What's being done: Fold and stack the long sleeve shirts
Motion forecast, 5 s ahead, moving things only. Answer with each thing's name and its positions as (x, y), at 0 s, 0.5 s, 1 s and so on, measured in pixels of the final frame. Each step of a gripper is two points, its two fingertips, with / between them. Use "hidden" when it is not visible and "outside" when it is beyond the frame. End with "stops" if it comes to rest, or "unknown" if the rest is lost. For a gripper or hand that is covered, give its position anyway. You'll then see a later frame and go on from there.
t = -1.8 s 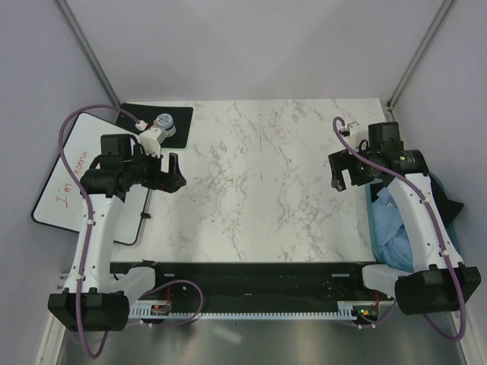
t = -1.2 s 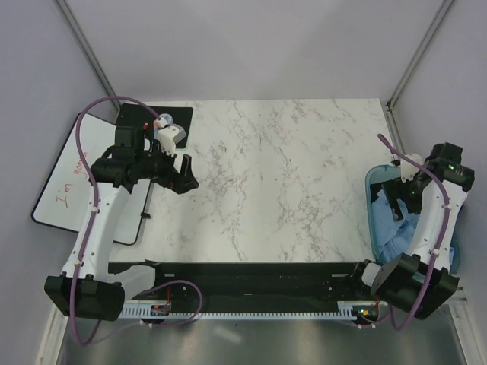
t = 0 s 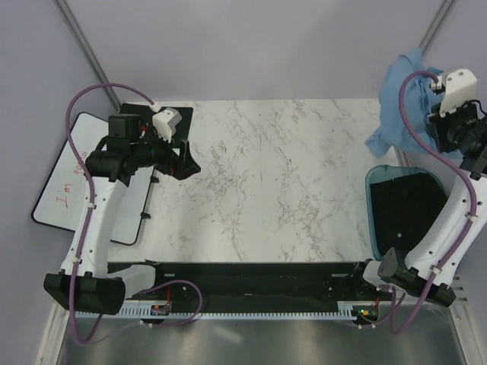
light blue long sleeve shirt: (411, 108) (294, 156) (245, 176) (245, 176) (246, 176) (250, 169) (258, 182) (265, 198) (265, 197) (267, 183) (273, 185)
robot's left gripper: (180, 157)/(199, 168) (166, 146)/(187, 155) (202, 165)/(217, 175) (215, 151)/(230, 159) (238, 162)/(240, 164) (267, 136)/(267, 136) (262, 167)/(267, 184) (210, 178)/(221, 187) (204, 187)/(204, 187) (199, 186)/(199, 186) (217, 271)/(216, 273)
robot's right gripper: (431, 127)/(431, 127) (324, 149)/(341, 143) (300, 174)/(311, 172) (284, 155)/(295, 154) (287, 155)/(287, 155) (306, 138)/(319, 138) (326, 150)/(339, 147) (298, 216)/(307, 210) (295, 216)/(307, 209) (301, 204)/(301, 204) (297, 139)/(297, 139)

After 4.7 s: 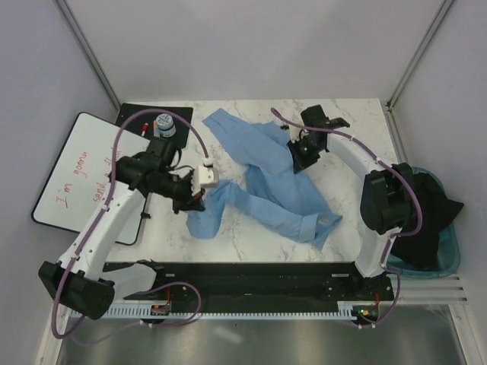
light blue long sleeve shirt: (268, 178) (276, 189) (284, 192) (284, 192) (282, 192) (282, 192) (283, 192) (273, 202) stops
robot's left gripper: (205, 208)/(205, 208) (226, 247)/(222, 258) (220, 142)/(231, 157) (221, 135)/(233, 148) (220, 181)/(220, 181) (220, 126)/(235, 132) (226, 146)/(227, 147) (201, 203)/(201, 203) (203, 185)/(203, 185) (205, 176)/(205, 176) (192, 165)/(203, 169)
robot's right gripper: (296, 172)/(296, 172) (299, 148)/(300, 147) (318, 152)/(318, 152) (312, 159)/(312, 159) (300, 177)/(300, 177) (302, 176)/(302, 176) (301, 177)/(301, 177) (294, 189)/(295, 189) (294, 188)/(304, 178) (285, 174)/(292, 168) (288, 171)/(288, 171)

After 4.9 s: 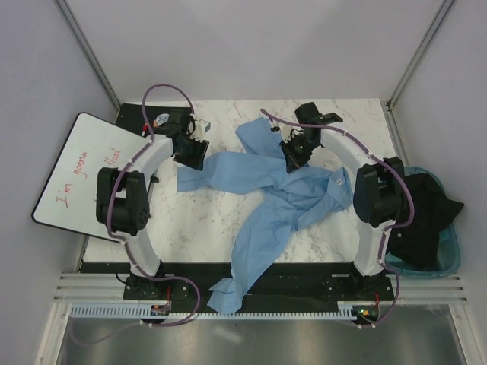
light blue long sleeve shirt: (272, 199) (272, 200) (279, 198) (293, 200) (295, 201) (295, 201) (295, 201) (295, 201) (295, 201) (284, 203) (276, 209)
robot's left gripper: (191, 165)/(202, 169) (191, 174)/(198, 176) (225, 162)/(225, 162) (261, 154)/(267, 171) (258, 156)/(261, 161) (247, 166)/(247, 166) (246, 169)/(251, 174) (248, 160)/(257, 166) (255, 158)/(258, 161) (231, 192)/(231, 192) (211, 190)/(219, 198)
robot's right gripper: (288, 171)/(288, 171) (288, 174)/(288, 174) (290, 175)/(290, 175) (327, 137)/(327, 137) (323, 141)/(323, 141) (325, 139)/(325, 139) (323, 140)/(323, 140) (323, 140)/(323, 140) (322, 141)/(322, 141) (321, 142)/(321, 142) (316, 140)/(316, 140)

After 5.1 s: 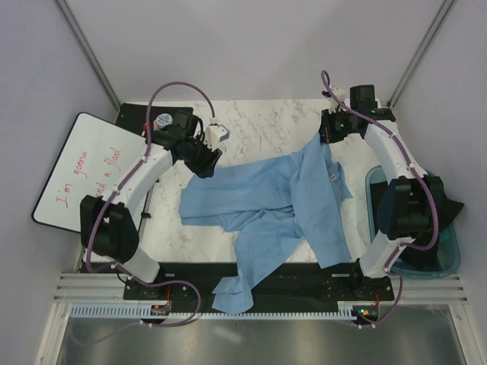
light blue long sleeve shirt: (274, 211) (274, 211) (274, 211) (270, 181) (301, 176) (339, 209) (346, 220) (333, 217) (332, 217) (327, 217) (283, 169)
robot's left gripper: (205, 168)/(213, 176) (202, 160)/(208, 168) (204, 167)/(204, 167) (182, 112)/(182, 112) (124, 132)/(124, 132) (106, 118)/(107, 118) (229, 200)/(237, 220) (265, 229)/(273, 244) (276, 246)/(284, 255) (269, 214)/(269, 214) (165, 124)/(165, 124)
robot's right gripper: (315, 140)/(315, 140) (313, 142)/(313, 142) (312, 143)/(312, 143) (327, 114)/(327, 114) (427, 98)/(427, 98) (435, 86)/(435, 86) (365, 117)/(365, 117) (369, 112)/(369, 112) (367, 111)/(367, 111) (365, 111)/(365, 111) (369, 88)/(369, 88)

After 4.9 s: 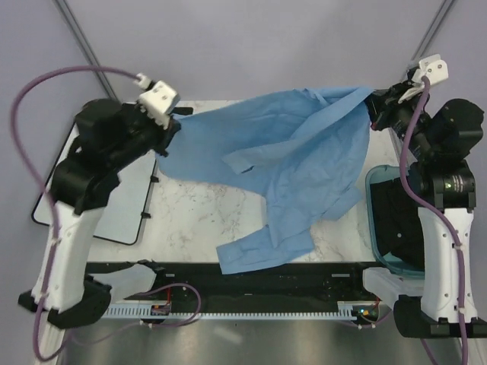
light blue long sleeve shirt: (283, 163) (280, 197) (268, 196) (268, 192) (268, 192) (268, 192) (268, 192) (268, 192) (268, 192) (267, 192) (265, 195)
robot's left gripper: (183, 122)/(183, 122) (107, 146)/(107, 146) (165, 121)/(165, 121) (196, 112)/(202, 117) (213, 171)/(219, 186) (237, 252)/(229, 273) (228, 202)/(230, 224) (220, 197)/(224, 218) (208, 189)/(214, 208) (205, 184)/(212, 202) (192, 183)/(199, 197)
robot's right gripper: (364, 90)/(364, 90) (424, 141)/(424, 141) (351, 92)/(351, 92) (314, 103)/(329, 98) (321, 122)/(339, 113) (305, 192)/(310, 189) (332, 187)/(344, 183) (339, 202)/(355, 200) (334, 204)/(351, 203) (333, 202)/(350, 202) (339, 192)/(340, 192)

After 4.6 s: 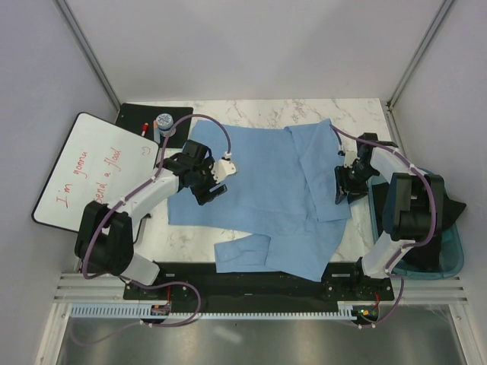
light blue long sleeve shirt: (267, 192) (264, 196) (261, 200) (260, 200) (262, 197) (262, 196) (262, 196) (262, 195) (262, 200) (260, 209) (260, 213)
robot's left gripper: (203, 181)/(211, 199) (191, 189)/(196, 197) (190, 211)/(191, 212) (177, 142)/(189, 156) (182, 133)/(192, 143) (184, 138)/(188, 143) (186, 144)/(188, 145) (188, 140)/(188, 140) (183, 154)/(183, 154) (179, 167)/(180, 170) (173, 163)/(181, 182)
robot's right gripper: (336, 202)/(346, 203) (338, 187)/(338, 187) (333, 128)/(333, 128) (323, 99)/(323, 99) (323, 72)/(323, 72) (320, 67)/(320, 67) (320, 68)/(320, 68) (322, 65)/(322, 65) (330, 91)/(330, 91) (331, 132)/(331, 132) (328, 159)/(328, 159)

